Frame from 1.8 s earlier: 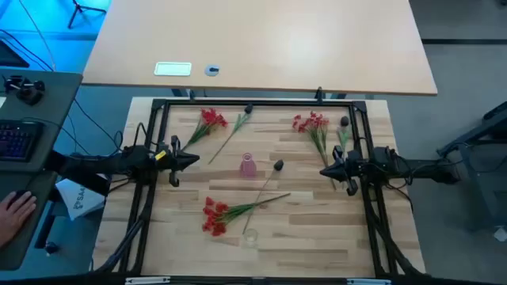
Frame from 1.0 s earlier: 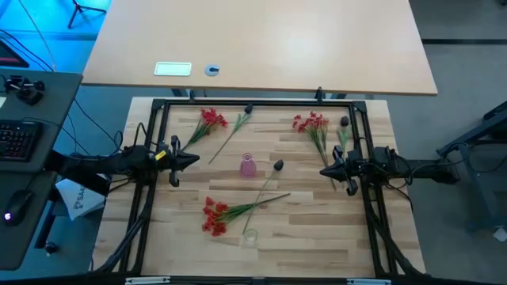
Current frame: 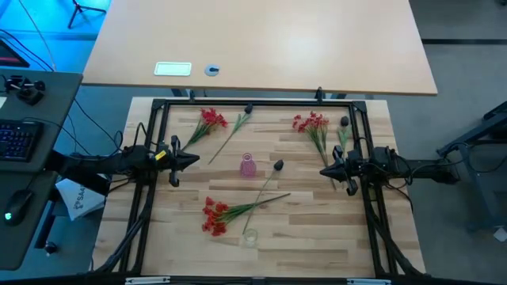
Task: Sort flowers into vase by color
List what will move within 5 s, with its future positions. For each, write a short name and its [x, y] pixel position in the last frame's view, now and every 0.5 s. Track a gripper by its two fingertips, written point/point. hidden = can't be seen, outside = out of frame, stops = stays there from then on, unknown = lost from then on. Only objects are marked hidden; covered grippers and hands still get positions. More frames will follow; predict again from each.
black tulip: [231, 133] [231, 133] [231, 133] [231, 133] [231, 133] [231, 133] [231, 133] [233, 132] [233, 127] [232, 120] [231, 115]
robot's left gripper: [200, 158]/[200, 158] [200, 158]/[200, 158] [198, 157]/[198, 157] [200, 119]/[200, 119] [232, 125]/[232, 125] [230, 129]/[235, 134] [232, 128]/[238, 134] [231, 133]/[232, 133] [239, 116]/[239, 116] [245, 114]/[245, 114] [240, 121]/[240, 121]

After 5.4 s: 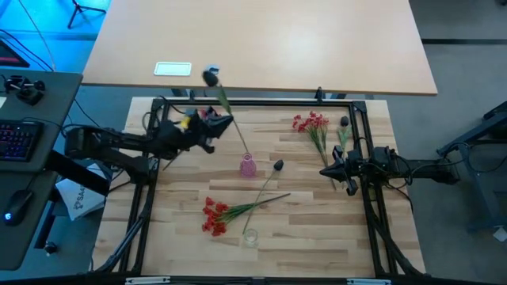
black tulip: [227, 112] [224, 150] [234, 177] [243, 204] [248, 219] [247, 218] [243, 221] [238, 224] [234, 228] stops
robot's left gripper: [234, 118]/[234, 118] [231, 162]/[231, 162] [244, 202]/[244, 202] [255, 216]/[255, 216] [254, 232]/[254, 233] [251, 228]/[247, 241] [234, 233]/[228, 248] [217, 201]/[216, 216] [221, 156]/[227, 164] [230, 124]/[238, 129] [224, 98]/[231, 101]
robot's right gripper: [320, 172]/[320, 172] [320, 172]/[320, 172] [320, 172]/[320, 172] [320, 172]/[320, 172] [320, 172]/[320, 172] [320, 172]/[320, 172] [320, 172]/[320, 172] [320, 172]/[320, 172] [320, 172]/[320, 172] [334, 144]/[334, 144] [334, 123]/[334, 123]

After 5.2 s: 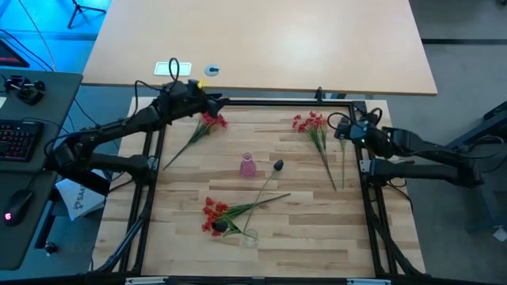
black tulip: [344, 151] [344, 151] [344, 151] [344, 151] [343, 151] [338, 149] [319, 151] [300, 159] [280, 190] [255, 210] [259, 218]
robot's left gripper: [221, 95]/[228, 99] [210, 87]/[218, 90] [210, 88]/[218, 91] [213, 92]/[220, 95] [213, 93]/[220, 95] [219, 89]/[217, 94] [200, 73]/[197, 79] [204, 78]/[201, 82] [205, 96]/[199, 101] [206, 96]/[199, 100] [206, 94]/[200, 97]
robot's right gripper: [344, 126]/[344, 126] [339, 133]/[339, 133] [337, 139]/[346, 141] [337, 145]/[346, 146] [339, 149]/[346, 149] [339, 141]/[340, 141] [319, 127]/[319, 127] [293, 163]/[293, 163] [272, 194]/[272, 194] [252, 212]/[252, 212] [254, 221]/[254, 216]

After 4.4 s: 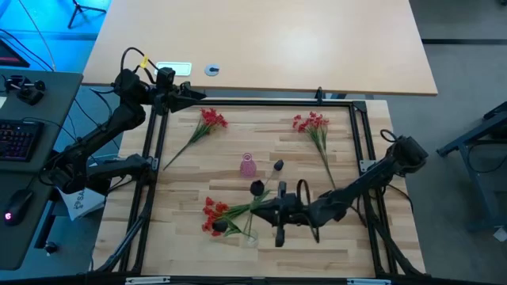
black tulip: [254, 208] [258, 217] [262, 225] [261, 223] stops
black tulip without leaves: [262, 196] [262, 196] [262, 196] [262, 196] [262, 196] [262, 196] [262, 196] [262, 196] [275, 174] [296, 154] [305, 200]
robot's left gripper: [205, 96]/[199, 101] [206, 94]/[199, 97] [207, 95]/[201, 98] [207, 96]/[202, 99] [207, 93]/[202, 95] [207, 88]/[203, 90] [207, 92]/[202, 96] [204, 98]/[198, 103] [201, 91]/[195, 97] [205, 98]/[199, 102] [211, 108]/[203, 112]
robot's right gripper: [251, 210]/[251, 210] [254, 216]/[254, 215] [259, 239]/[259, 225] [282, 242]/[284, 228] [320, 227]/[323, 213] [287, 183]/[293, 185] [268, 169]/[275, 174] [265, 172]/[272, 177] [276, 162]/[276, 162] [298, 131]/[298, 131] [301, 208]/[301, 208]

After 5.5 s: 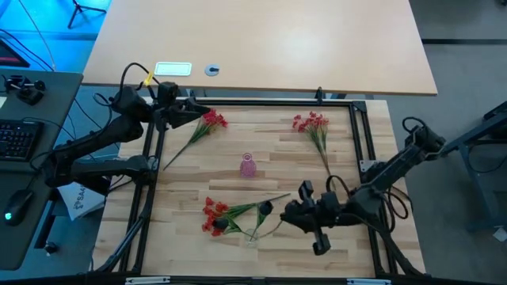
black tulip without leaves: [279, 221] [269, 218] [261, 219] [257, 225] [253, 232] [256, 248] [260, 249] stops
robot's left gripper: [211, 110]/[202, 115] [210, 115]/[200, 120] [210, 115]/[200, 120] [209, 119]/[199, 125] [209, 120]/[199, 126] [208, 123]/[197, 129] [206, 129]/[194, 136] [211, 124]/[204, 130] [213, 120]/[208, 125] [213, 114]/[211, 119] [213, 114]/[210, 120]
robot's right gripper: [281, 217]/[281, 217] [275, 212]/[275, 212] [255, 207]/[255, 207] [252, 217]/[253, 199] [251, 245]/[251, 227] [252, 244]/[252, 225] [257, 187]/[265, 169] [294, 142]/[309, 136] [321, 155]/[334, 151] [314, 148]/[327, 146] [315, 149]/[320, 148]

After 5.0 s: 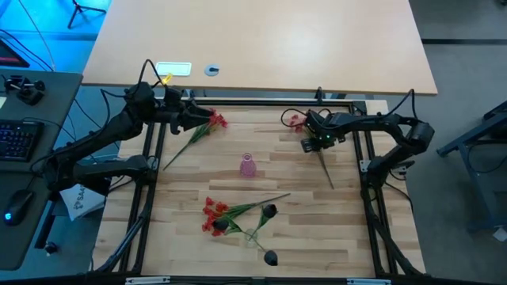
red flower bunch: [313, 145] [288, 134] [264, 122] [245, 119] [251, 128] [257, 135] stops
red flower bunch: [198, 135] [198, 135] [198, 135] [198, 135] [198, 135] [198, 135] [198, 135] [198, 135] [198, 135] [199, 131] [204, 113]
robot's left gripper: [213, 114]/[210, 120] [207, 117]/[201, 123] [196, 101]/[189, 108] [196, 101]/[190, 107] [196, 100]/[190, 106] [195, 96]/[190, 101] [207, 107]/[212, 106] [185, 137]/[195, 141] [190, 135]/[199, 140] [189, 139]/[194, 142] [204, 113]/[204, 113]
robot's right gripper: [315, 149]/[320, 148] [262, 112]/[262, 112] [244, 111]/[244, 111] [241, 128]/[241, 127] [246, 140]/[248, 127] [262, 128]/[266, 110] [281, 95]/[289, 80] [290, 85]/[297, 71] [290, 87]/[297, 74] [290, 89]/[297, 76] [289, 90]/[295, 79]

